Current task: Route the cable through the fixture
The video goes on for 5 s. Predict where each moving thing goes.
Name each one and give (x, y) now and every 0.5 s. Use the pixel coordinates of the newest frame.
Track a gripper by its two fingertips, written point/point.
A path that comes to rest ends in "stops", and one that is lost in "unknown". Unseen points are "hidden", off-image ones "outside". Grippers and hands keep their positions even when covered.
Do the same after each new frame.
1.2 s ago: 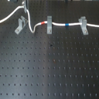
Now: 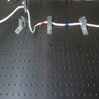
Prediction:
white cable with colored bands: (42, 23) (42, 23) (42, 23) (43, 23) (43, 23) (44, 23) (45, 23) (45, 23) (45, 23) (46, 22) (46, 22)
robot gripper: (26, 13)/(27, 11) (26, 13)/(27, 11) (23, 14)/(25, 12) (19, 15)/(20, 13) (18, 16)/(20, 14) (18, 16)/(19, 14) (18, 17)/(19, 15) (18, 17)/(19, 16) (18, 18)/(19, 16) (17, 19)/(17, 17) (16, 19)/(16, 18)

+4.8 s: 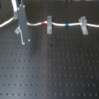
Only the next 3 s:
robot gripper: (16, 19)/(16, 17) (16, 20)/(16, 18) (16, 20)/(16, 19) (16, 20)/(15, 19) (16, 22)/(15, 20) (14, 23)/(14, 21) (13, 24)/(12, 22)

